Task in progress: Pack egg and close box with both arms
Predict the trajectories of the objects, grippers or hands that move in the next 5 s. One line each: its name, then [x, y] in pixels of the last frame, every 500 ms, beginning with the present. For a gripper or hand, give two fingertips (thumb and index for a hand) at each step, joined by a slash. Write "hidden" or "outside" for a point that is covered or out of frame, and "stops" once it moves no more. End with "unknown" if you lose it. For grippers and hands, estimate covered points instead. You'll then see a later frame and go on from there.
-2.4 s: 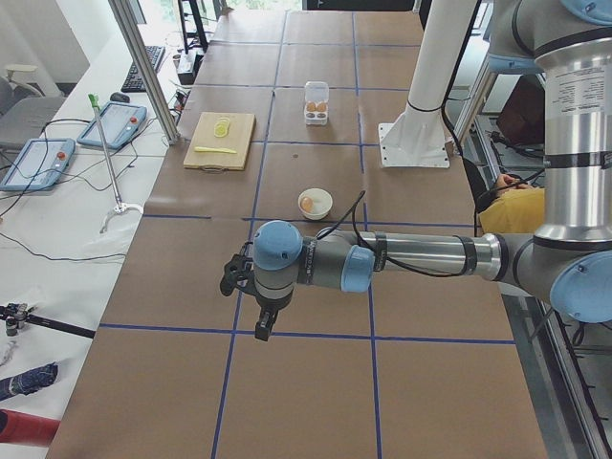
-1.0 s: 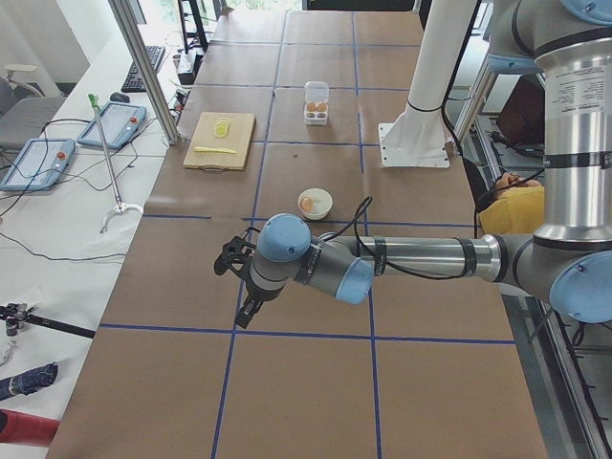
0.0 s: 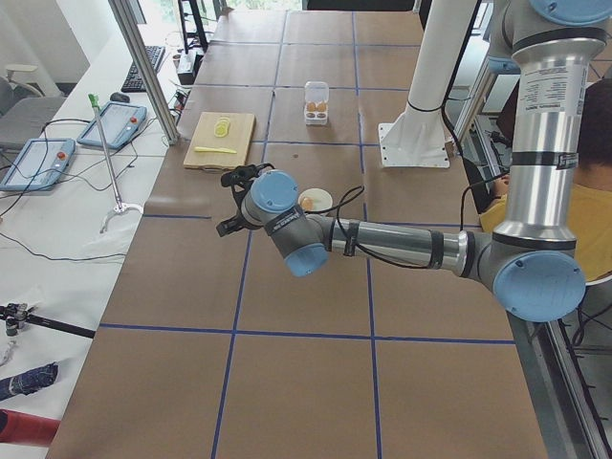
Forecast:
hand on the left: [507, 182]/[505, 176] [512, 180]/[509, 174] [517, 178]/[514, 173] [521, 177]/[517, 172] [517, 177]/[513, 172] [507, 178]/[503, 173] [498, 179]/[493, 173] [496, 181]/[491, 176] [493, 184]/[489, 179] [492, 185]/[489, 180] [505, 184]/[503, 179]
hand on the right: outside outside outside [524, 179]/[515, 183] [525, 179]/[516, 183] outside outside outside [523, 194]/[516, 193] stops
robot's left gripper: [226, 231]/[256, 219] [257, 194]/[283, 183] [284, 181]/[303, 171] [293, 190]/[310, 182] [299, 195]/[315, 188] [300, 197]/[316, 191] [301, 201]/[316, 195] [301, 203]/[316, 197] [304, 203]/[318, 198] stops

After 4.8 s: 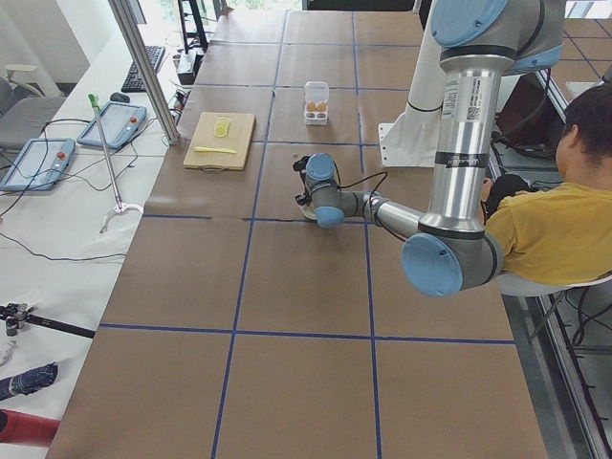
hand on the left: [492, 185]/[489, 180] [519, 184]/[518, 178] [510, 190]/[504, 184] [507, 192]/[500, 187] [508, 194]/[502, 189] [509, 196]/[503, 191] [514, 194]/[509, 189] [521, 192]/[516, 186] [528, 190]/[523, 183] [531, 187]/[528, 180] [534, 184]/[532, 177]
hand on the right: [524, 194]/[516, 193] [526, 190]/[518, 188] [523, 190]/[515, 188] [522, 190]/[515, 187] [522, 189]/[515, 186] [521, 189]/[515, 184] [524, 188]/[518, 183] [527, 187]/[521, 182] [531, 186]/[525, 181] [536, 184]/[529, 183] [540, 183]/[533, 185]
robot's left gripper: [307, 204]/[318, 199] [307, 197]/[318, 193] [295, 174]/[307, 172] [289, 137]/[301, 135] [299, 110]/[310, 107] [312, 107]/[322, 104] [313, 107]/[322, 104] [312, 106]/[321, 102] [310, 107]/[323, 102] [307, 108]/[326, 102] [299, 108]/[317, 101]

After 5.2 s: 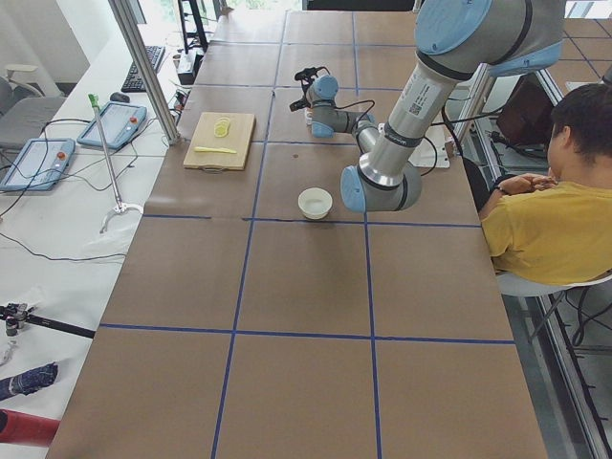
hand on the left: [535, 183]/[534, 176] [532, 185]/[531, 179] [530, 187]/[528, 181] [523, 192]/[519, 186] [509, 199]/[504, 193] [510, 202]/[504, 195] [511, 203]/[506, 196] [511, 203]/[507, 196] [512, 203]/[508, 196] stops
hand on the right: [542, 183]/[535, 186] [539, 182]/[533, 181] [535, 180]/[532, 176] [528, 184]/[524, 179] [516, 194]/[511, 191] [516, 199]/[510, 195] [517, 201]/[511, 197] stops
robot's left gripper: [294, 109]/[313, 102] [273, 124]/[292, 115] [221, 146]/[245, 138] [196, 233]/[222, 218] [236, 335]/[255, 305] [273, 351]/[287, 317] [268, 346]/[284, 313] [263, 339]/[279, 306] [260, 336]/[276, 303] stops
robot's right gripper: [310, 7]/outside [310, 7]/outside [311, 8]/outside [311, 8]/[308, 0] [311, 8]/[308, 0] [311, 8]/[308, 1] [309, 20]/[309, 17] [311, 46]/[311, 46] [310, 79]/[310, 79] [312, 96]/[312, 96] [307, 92]/[307, 92]

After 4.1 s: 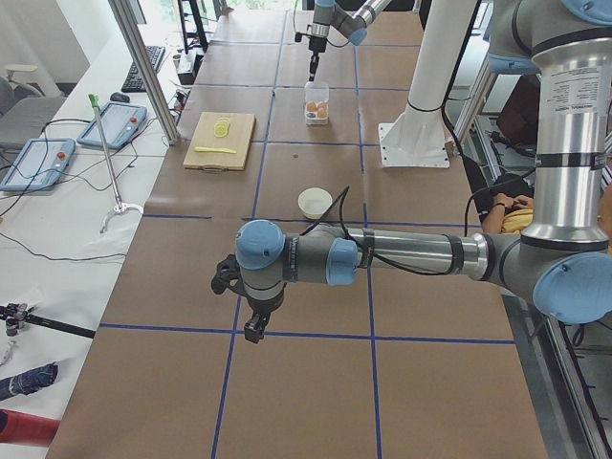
robot's right gripper: [310, 83]/[310, 83] [312, 96]/[312, 96] [306, 90]/[306, 90] [298, 70]/[298, 68] [299, 39]/[297, 30] [312, 14]/[310, 3] [322, 12]/[321, 3] stops

